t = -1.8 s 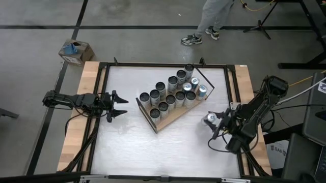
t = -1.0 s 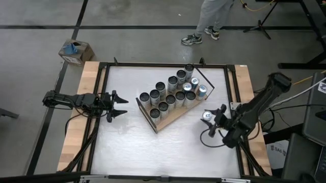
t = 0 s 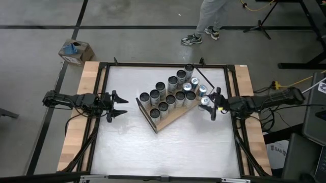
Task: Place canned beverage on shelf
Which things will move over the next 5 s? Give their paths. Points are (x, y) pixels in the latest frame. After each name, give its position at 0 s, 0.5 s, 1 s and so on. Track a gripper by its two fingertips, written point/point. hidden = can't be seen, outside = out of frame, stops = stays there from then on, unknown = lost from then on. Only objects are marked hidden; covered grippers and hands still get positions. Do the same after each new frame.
blue and silver can: (204, 103) (200, 100) (198, 100) (198, 102) (198, 104) (198, 106) (195, 106) (193, 106) (194, 104) (194, 99) (193, 98)
silver can with black lid: (190, 100) (190, 99) (189, 98) (188, 98) (188, 98) (188, 98) (188, 97) (188, 96) (188, 94) (187, 93) (186, 93)
robot's right gripper: (199, 105)/(201, 98) (194, 101)/(197, 94) (193, 101)/(195, 93) (193, 99)/(196, 92) (194, 103)/(196, 96) (194, 109)/(195, 102) (188, 113)/(189, 106) (187, 107)/(190, 100) (189, 104)/(192, 97) (189, 99)/(193, 92) (188, 97)/(192, 90)

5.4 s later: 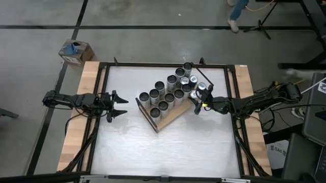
robot's right gripper: (188, 96)/(193, 90) (188, 96)/(192, 90) (187, 98)/(193, 89) (187, 97)/(193, 88) (188, 96)/(193, 87) (192, 92)/(198, 82) (201, 96)/(205, 85) (207, 109)/(207, 101) (212, 112)/(210, 107) (209, 114)/(208, 109) (207, 114)/(207, 109)

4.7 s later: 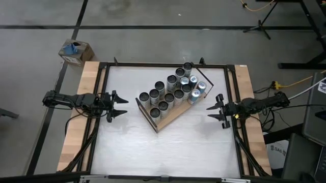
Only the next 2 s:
robot's right gripper: (208, 115)/(207, 110) (206, 110)/(206, 105) (205, 108)/(204, 103) (204, 104)/(204, 100) (204, 104)/(204, 99)

